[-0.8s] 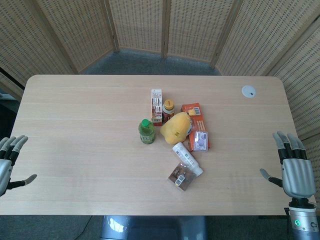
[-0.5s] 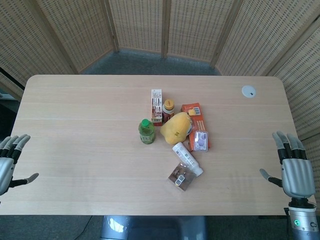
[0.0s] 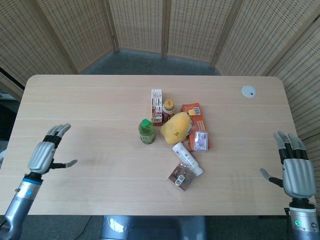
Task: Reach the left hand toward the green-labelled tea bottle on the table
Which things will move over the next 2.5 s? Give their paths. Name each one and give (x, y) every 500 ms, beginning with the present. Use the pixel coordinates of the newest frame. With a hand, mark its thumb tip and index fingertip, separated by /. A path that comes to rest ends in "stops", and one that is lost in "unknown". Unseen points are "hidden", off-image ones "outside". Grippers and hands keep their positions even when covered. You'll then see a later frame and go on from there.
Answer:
left hand: (77, 160)/(70, 125) (111, 151)/(105, 116) (129, 149)/(125, 115) (145, 146)/(142, 113) (149, 144)/(145, 124) (145, 137)/(142, 119)

